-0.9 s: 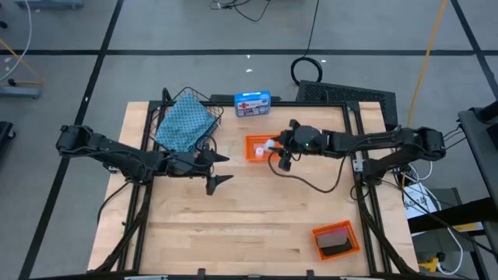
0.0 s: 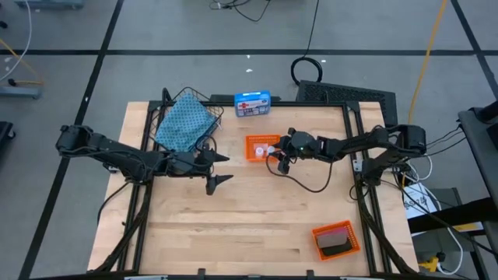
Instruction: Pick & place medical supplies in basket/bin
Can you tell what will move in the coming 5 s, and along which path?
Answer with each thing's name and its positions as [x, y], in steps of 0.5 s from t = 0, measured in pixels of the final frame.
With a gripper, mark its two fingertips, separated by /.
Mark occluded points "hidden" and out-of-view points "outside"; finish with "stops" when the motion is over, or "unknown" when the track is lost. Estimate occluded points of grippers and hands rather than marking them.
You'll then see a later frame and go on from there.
robot's left gripper: [231, 160]/[234, 176] [231, 160]/[234, 176] [231, 160]/[234, 176] [231, 159]/[234, 175] [208, 149]/[210, 167] [191, 150]/[190, 167] [194, 155]/[194, 172] stops
robot's right gripper: [269, 151]/[271, 146] [269, 152]/[272, 145] [271, 149]/[273, 141] [302, 137]/[304, 129] [316, 144]/[319, 137] [319, 145]/[321, 138] [314, 151]/[315, 143] [310, 157]/[311, 149] stops

